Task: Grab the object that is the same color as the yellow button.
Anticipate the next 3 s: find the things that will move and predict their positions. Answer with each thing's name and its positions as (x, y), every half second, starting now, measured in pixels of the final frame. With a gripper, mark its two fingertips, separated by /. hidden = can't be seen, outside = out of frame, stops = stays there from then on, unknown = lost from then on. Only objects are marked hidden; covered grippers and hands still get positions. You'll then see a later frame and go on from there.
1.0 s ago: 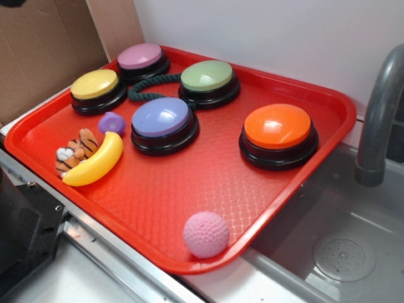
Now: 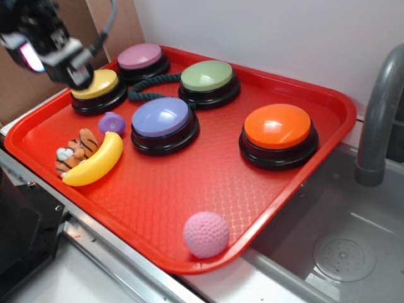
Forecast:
yellow toy banana: (97, 163) (97, 163) (97, 163) (120, 170) (112, 146) (95, 114) (85, 95)
plush tiger: (76, 153) (76, 154) (77, 155) (89, 155) (86, 159) (80, 163) (76, 166)
robot's right gripper: (49, 67)/(84, 78) (74, 130)/(110, 140) (95, 155)/(128, 165) (120, 164)/(153, 172) (130, 167)/(155, 174) (117, 143)/(145, 149) (86, 46)/(114, 50)

